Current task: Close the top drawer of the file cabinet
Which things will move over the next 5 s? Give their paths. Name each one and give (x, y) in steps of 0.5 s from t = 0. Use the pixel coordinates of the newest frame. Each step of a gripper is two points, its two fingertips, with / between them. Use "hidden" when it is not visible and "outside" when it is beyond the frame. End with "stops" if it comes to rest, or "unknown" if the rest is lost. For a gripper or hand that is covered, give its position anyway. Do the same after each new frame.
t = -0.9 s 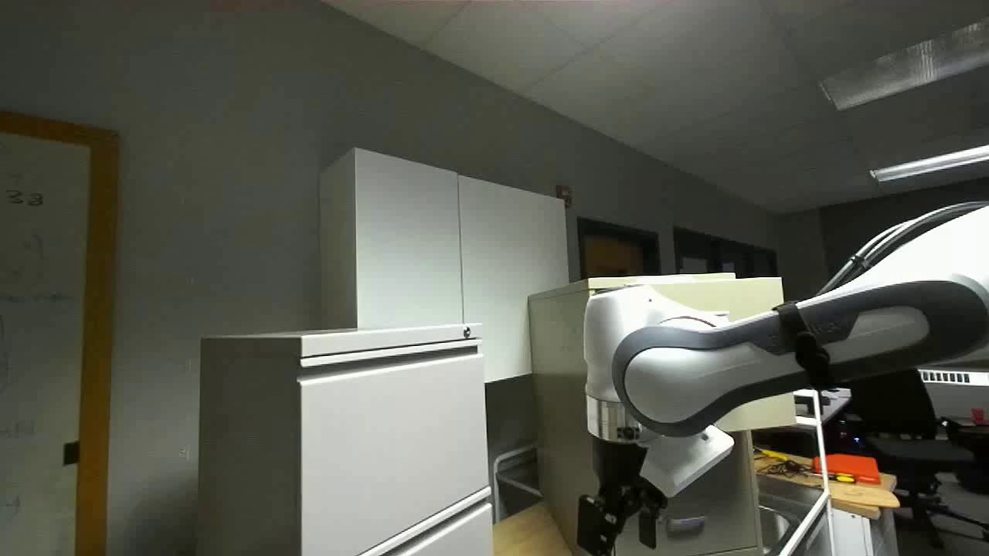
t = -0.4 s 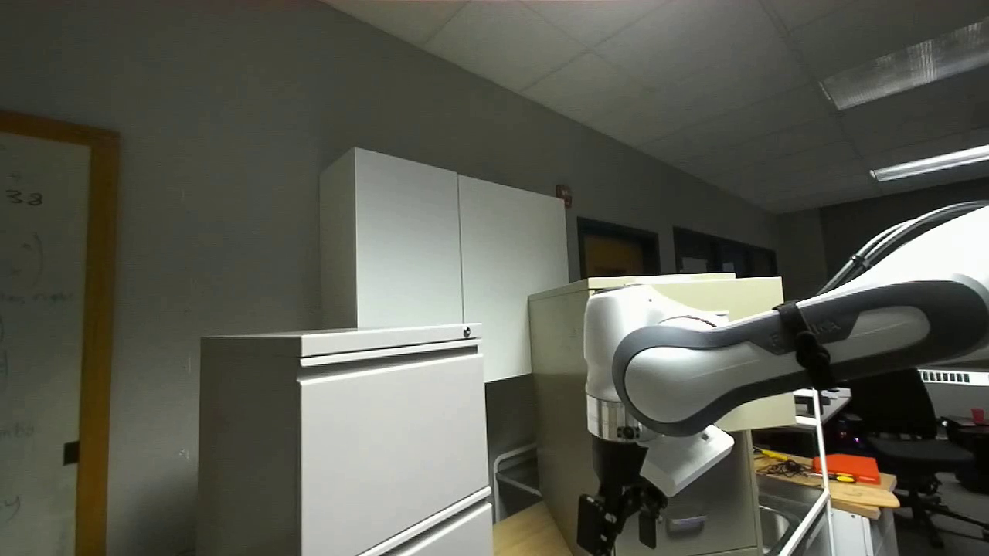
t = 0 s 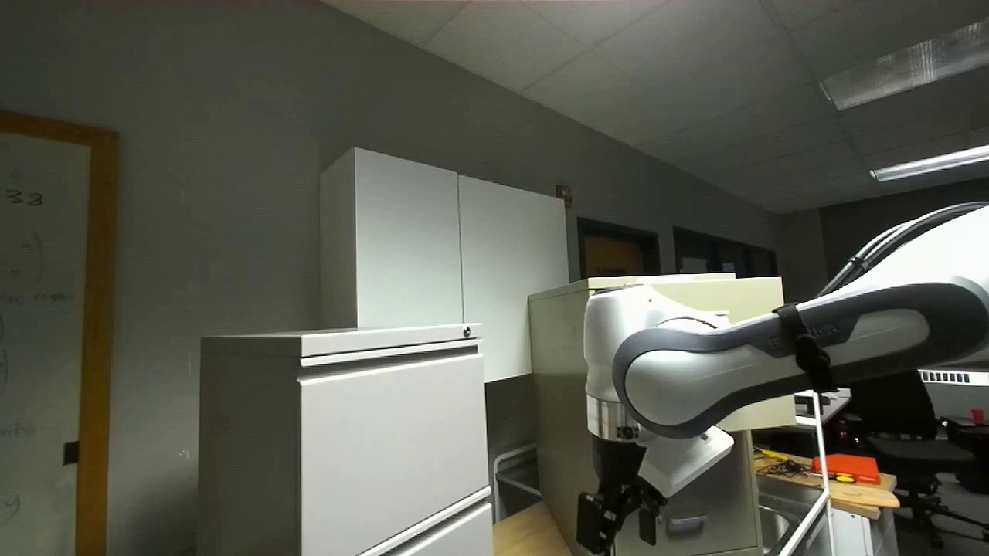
beige file cabinet drawer: (699, 357) (699, 357) (699, 357) (699, 357) (699, 357) (699, 357) (699, 357) (690, 355) (680, 354) (674, 352) (670, 350)
gripper: (647, 542)/outside (634, 495)/(592, 517) (646, 437)/(629, 441) (676, 401)/(675, 401) (695, 385)/(695, 385) (672, 373)/(671, 373) (659, 365)/(659, 365) (650, 363)/(649, 363) (631, 366)/(631, 366) (624, 367)/(623, 367) (619, 366)/(619, 366)

